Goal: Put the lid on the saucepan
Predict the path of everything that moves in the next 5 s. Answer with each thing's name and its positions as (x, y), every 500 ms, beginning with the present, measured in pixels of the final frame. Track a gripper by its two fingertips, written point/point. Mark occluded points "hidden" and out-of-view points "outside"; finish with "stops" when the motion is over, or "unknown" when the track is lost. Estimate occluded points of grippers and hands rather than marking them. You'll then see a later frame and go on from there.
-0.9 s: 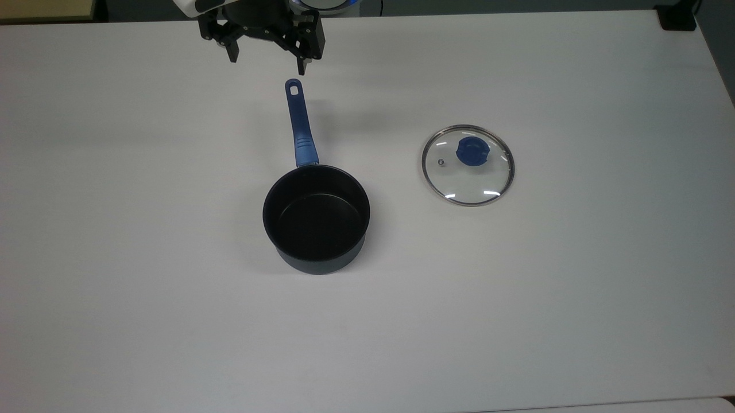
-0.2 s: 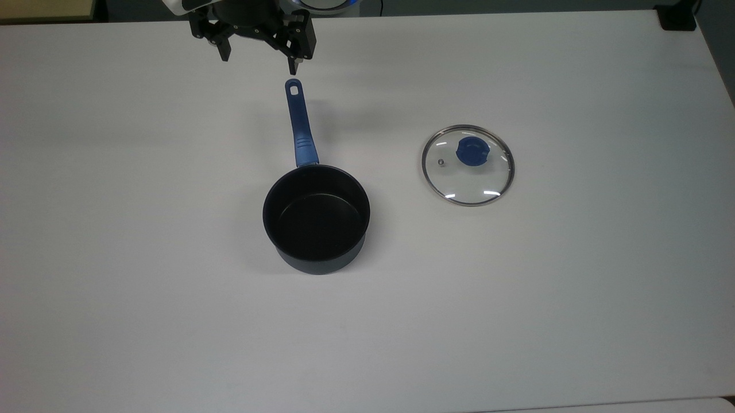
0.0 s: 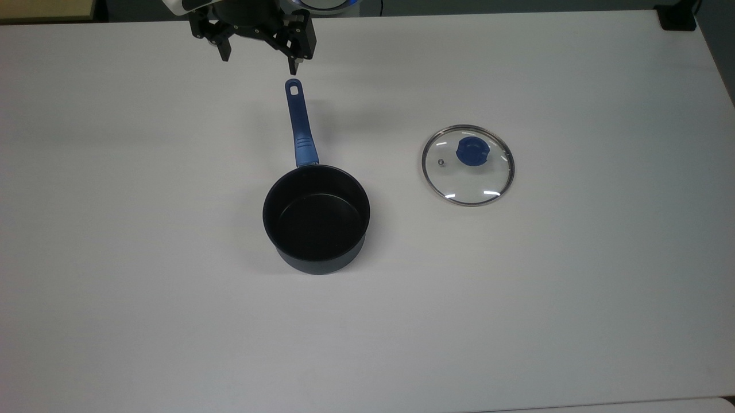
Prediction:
glass lid with blue knob: (469, 164) (469, 164) (469, 164) (469, 164) (469, 164) (469, 165) (469, 162) (466, 156) (416, 158) (340, 170) (324, 196)
black robot gripper: (225, 60)/(293, 73) (259, 69)/(327, 79) (381, 87)/(445, 94) (440, 125)/(496, 135) (442, 145)/(493, 156) (449, 155)/(489, 164) (457, 156)/(486, 162) (453, 148)/(484, 154) (403, 145)/(434, 155) (323, 155)/(352, 167) (306, 182)/(335, 195)

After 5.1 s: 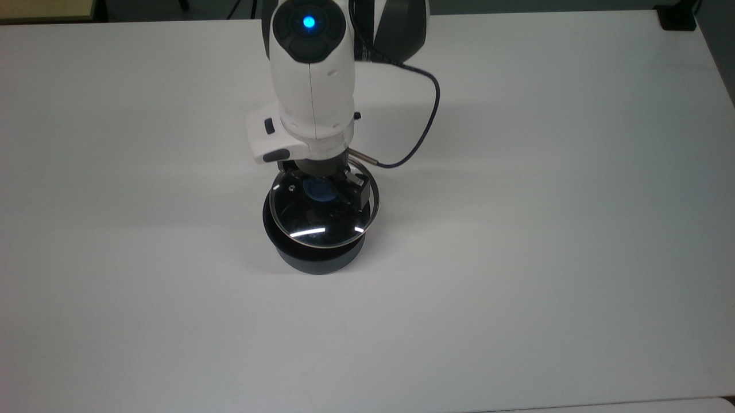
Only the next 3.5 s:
black robot gripper: (307, 187)/(335, 201) (308, 195)/(335, 208) (303, 199)/(331, 212) (302, 201)/(331, 214) (300, 201)/(333, 215) (294, 198)/(340, 217) (303, 166)/(358, 185) (310, 145)/(369, 162)

